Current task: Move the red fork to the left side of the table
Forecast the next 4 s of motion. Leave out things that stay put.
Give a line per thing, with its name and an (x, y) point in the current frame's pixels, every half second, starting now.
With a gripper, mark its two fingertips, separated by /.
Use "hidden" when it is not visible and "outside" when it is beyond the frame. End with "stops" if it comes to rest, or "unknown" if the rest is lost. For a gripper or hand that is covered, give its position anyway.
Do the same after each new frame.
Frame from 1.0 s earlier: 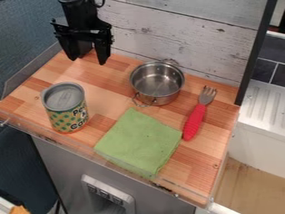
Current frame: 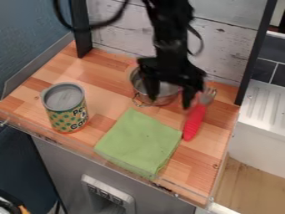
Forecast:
fork with red handle: (199, 113) (199, 113) (199, 113) (188, 81) (149, 58) (90, 56) (60, 66) (59, 79) (58, 84)
black robot gripper: (153, 100)/(186, 109) (174, 124)/(206, 134) (182, 129)/(201, 135) (172, 94)/(191, 100) (131, 68)/(150, 74) (71, 66)/(86, 72) (39, 78)/(53, 83) (37, 89)/(51, 94) (34, 91)/(54, 98)

